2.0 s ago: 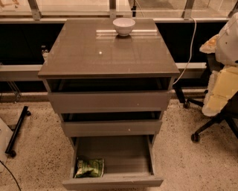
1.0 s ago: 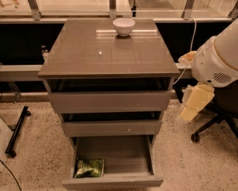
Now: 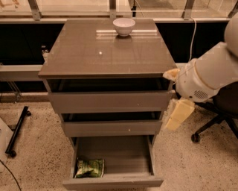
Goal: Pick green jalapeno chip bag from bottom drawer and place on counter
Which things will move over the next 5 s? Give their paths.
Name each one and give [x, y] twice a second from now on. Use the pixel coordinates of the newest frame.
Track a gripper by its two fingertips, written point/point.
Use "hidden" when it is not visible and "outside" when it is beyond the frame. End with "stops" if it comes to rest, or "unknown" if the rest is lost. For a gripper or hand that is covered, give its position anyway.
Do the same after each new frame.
robot gripper: [168, 128]/[164, 75] [157, 139]/[152, 87] [147, 148]/[143, 98] [142, 151]/[140, 103] [137, 154]/[137, 109] [130, 156]/[132, 113] [123, 156]/[127, 116] [118, 158]/[123, 120] [115, 159]/[121, 123] [112, 161]/[119, 126] [107, 164]/[115, 132]

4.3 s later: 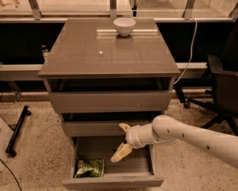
robot gripper: [113, 160]/[120, 125] [109, 163]/[116, 130] [105, 165]/[112, 135] [103, 168]/[111, 139] [101, 170]/[109, 143] [96, 170]/[106, 144] [92, 169]/[103, 144] [90, 169]/[101, 145] [88, 171]/[100, 148] [87, 172]/[99, 150] [87, 172]/[97, 154]

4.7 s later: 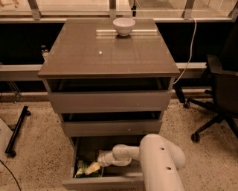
green jalapeno chip bag: [90, 168] [89, 168] [89, 168] [90, 166] [91, 160] [94, 162] [100, 164] [106, 164] [110, 154] [111, 143] [111, 134]
robot gripper: [86, 173]/[99, 151] [88, 171]/[96, 156] [90, 169]/[93, 160] [91, 166]/[92, 162] [93, 162]/[94, 156] [98, 164]/[99, 158] [104, 166]/[106, 158] [112, 165]/[113, 156] [118, 156]/[119, 146] [121, 144]/[122, 134] [121, 135]/[122, 125]

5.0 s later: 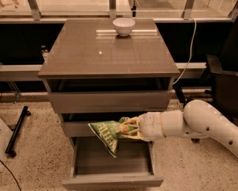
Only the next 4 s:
green jalapeno chip bag: [111, 134] [101, 120] [90, 105] [78, 88] [65, 65] [61, 47] [63, 37] [69, 32] [70, 32]
robot gripper: [121, 135]/[122, 125] [112, 121]/[112, 110] [102, 106]/[101, 95] [90, 89]/[89, 77] [78, 66]/[76, 53] [73, 49]/[72, 36] [72, 38]/[71, 26] [75, 33]/[74, 22] [76, 34]/[75, 23]

